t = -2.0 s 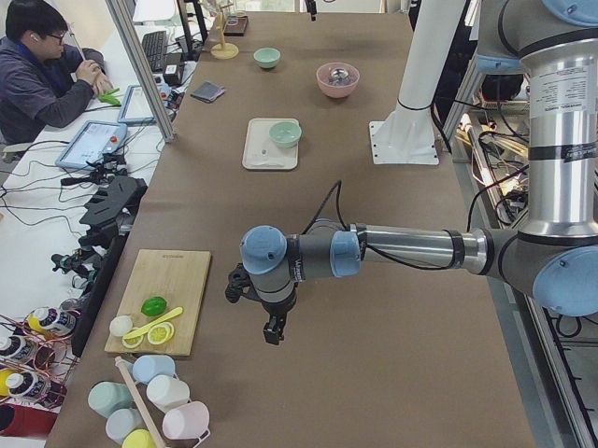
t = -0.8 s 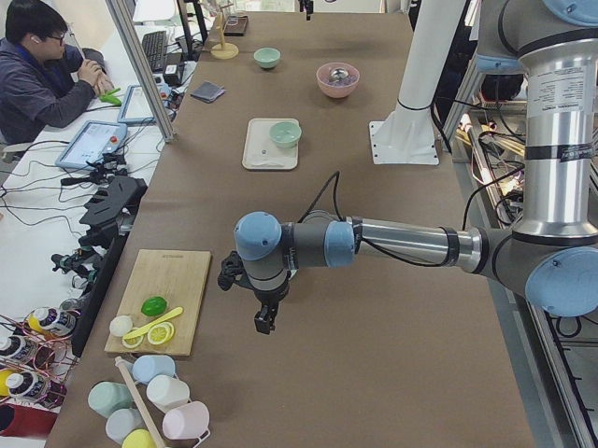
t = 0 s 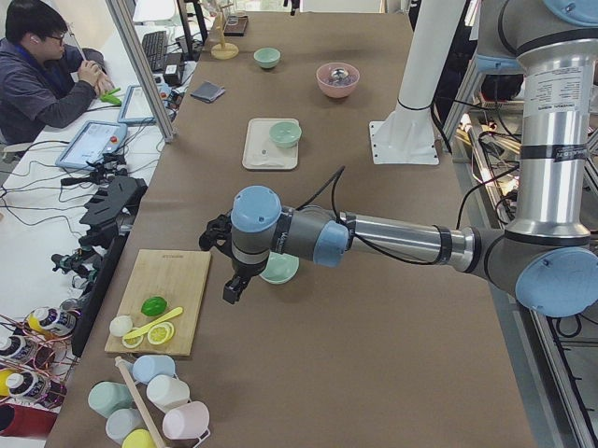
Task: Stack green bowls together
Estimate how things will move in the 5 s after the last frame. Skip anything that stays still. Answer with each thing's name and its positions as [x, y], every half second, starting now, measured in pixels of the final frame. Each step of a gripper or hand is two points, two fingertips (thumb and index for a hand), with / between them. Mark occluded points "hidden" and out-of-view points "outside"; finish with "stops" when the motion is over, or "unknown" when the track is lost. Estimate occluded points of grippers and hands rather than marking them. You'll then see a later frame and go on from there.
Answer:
green bowl: [278, 267] [278, 267] [278, 267] [278, 267] [278, 267] [278, 267] [278, 267] [277, 266] [276, 265] [273, 254] [268, 215]
robot's left gripper: [236, 298]/[257, 270] [240, 288]/[259, 260] [248, 289]/[262, 263] [254, 299]/[265, 274] [260, 294]/[270, 274] [265, 286]/[270, 277] [266, 282]/[268, 278] [265, 280]/[267, 277] [265, 279]/[266, 276] [265, 276]/[265, 274] [261, 246]/[261, 246]
robot's right gripper: [294, 17]/[287, 9] [289, 22]/[284, 14] [289, 33]/[286, 25] stops

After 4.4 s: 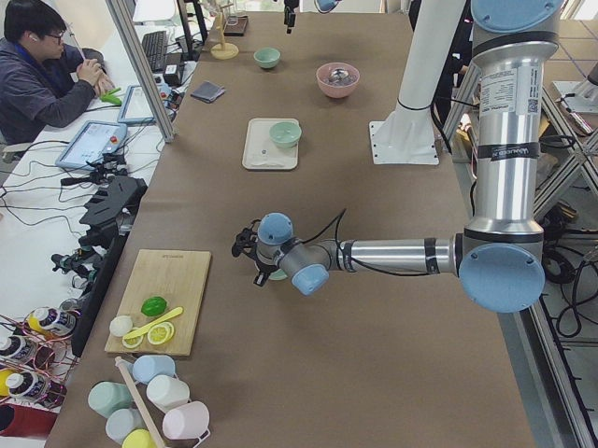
green bowl: [275, 264] [269, 225] [264, 186] [264, 151] [279, 129] [282, 128] stops
robot's left gripper: [265, 278]/[266, 276] [263, 257]/[263, 256] [261, 209]/[261, 208] [266, 164]/[266, 163] [278, 140]/[278, 139] [282, 139]/[282, 139] stops

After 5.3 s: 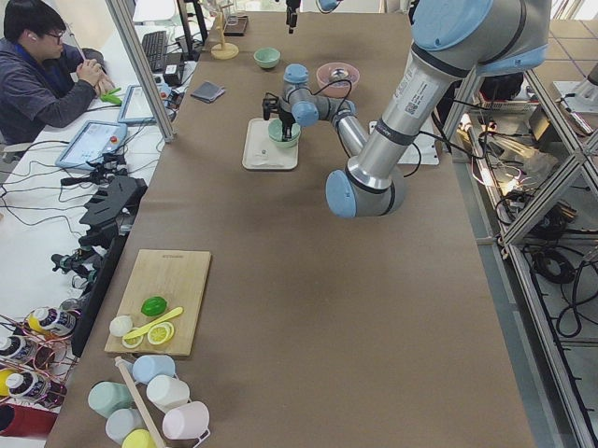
person's right hand (left in image): [91, 61]/[98, 64] [91, 62]/[98, 64] [90, 59]/[98, 63] [90, 57]/[98, 62] [92, 59]/[101, 63] [95, 61]/[103, 65] [97, 64]/[105, 68] [100, 67]/[108, 72] stops
robot's left gripper: [284, 142]/[284, 141] [284, 140]/[284, 140] [282, 143]/[282, 131] [279, 148]/[282, 130] [266, 194]/[276, 173] [271, 259]/[284, 235] [275, 282]/[288, 256] [276, 284]/[289, 258] stops
robot's right gripper: [292, 35]/[289, 27] [292, 35]/[289, 27] [292, 35]/[289, 27] [292, 36]/[289, 27] [284, 41]/[282, 32] [271, 46]/[271, 37] [269, 49]/[269, 42] [270, 53]/[270, 47] [271, 55]/[272, 51] [272, 54]/[272, 52] [267, 53]/[267, 52]

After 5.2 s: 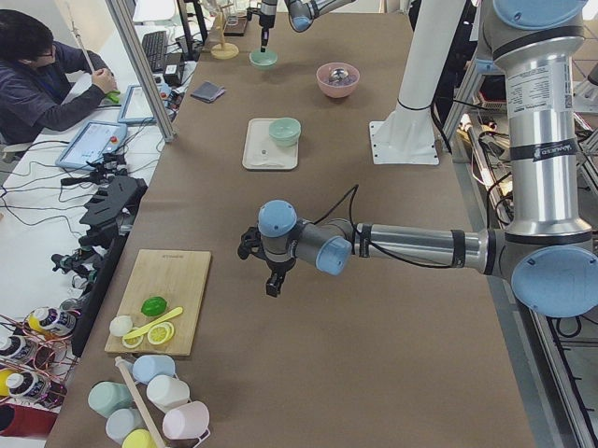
green bowl: [263, 59] [268, 74] [272, 88] [276, 102] [280, 114] [282, 120] [283, 124] stops
reacher stick with green handle: [88, 59] [83, 54] [78, 50] [74, 48] [73, 52] [74, 53] [75, 53] [76, 53] [78, 47] [79, 41] [80, 39]
person's right hand (left in image): [101, 70]/[109, 73] [105, 73]/[112, 77] [108, 76]/[115, 80] [110, 78]/[117, 83] [108, 76]/[114, 81] [106, 76]/[113, 80] [105, 76]/[113, 80] [104, 76]/[112, 79] [103, 74]/[111, 77] stops
person's left hand (right in image): [113, 84]/[113, 92] [109, 81]/[109, 89] [106, 77]/[104, 85] [102, 75]/[101, 82] [101, 75]/[101, 82] [101, 75]/[101, 82] [101, 75]/[101, 83] [101, 76]/[101, 83] [99, 73]/[97, 79] [96, 69]/[94, 75] [96, 69]/[93, 74]
robot's left gripper: [277, 292]/[289, 265] [280, 298]/[290, 271] [279, 320]/[291, 291] [276, 339]/[292, 307] [277, 341]/[293, 309] stops
robot's right gripper: [264, 54]/[264, 53] [259, 66]/[259, 66] [270, 85]/[269, 85] [278, 97]/[278, 96] [283, 109]/[284, 108] [283, 115]/[283, 114] [284, 118]/[284, 118] stops

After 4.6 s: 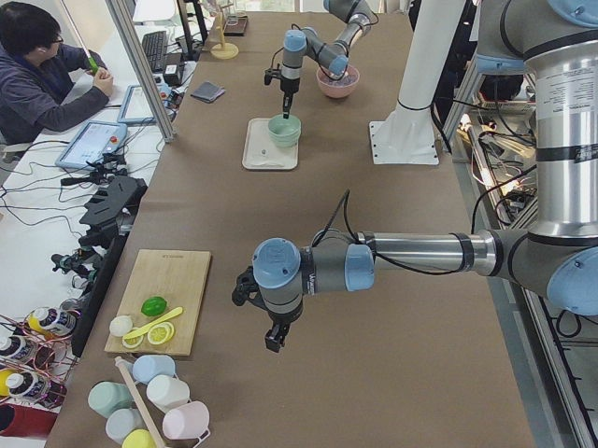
reacher stick with green handle: [79, 39] [81, 39] [82, 39] [81, 40] [80, 40] [84, 40] [89, 39] [92, 39] [87, 40] [83, 41] [80, 41]
robot's left gripper: [280, 343]/[296, 310] [281, 343]/[296, 310] [282, 345]/[298, 312] [287, 351]/[299, 316] [287, 349]/[297, 314] [287, 348]/[297, 313] [286, 348]/[296, 313] [282, 346]/[293, 311] [288, 347]/[299, 313] stops
robot's right gripper: [286, 120]/[286, 120] [285, 121]/[286, 118] [278, 113]/[280, 103] [269, 84]/[269, 75] [276, 46]/[274, 36] [294, 23]/[293, 13] [302, 13]/[301, 3] stops

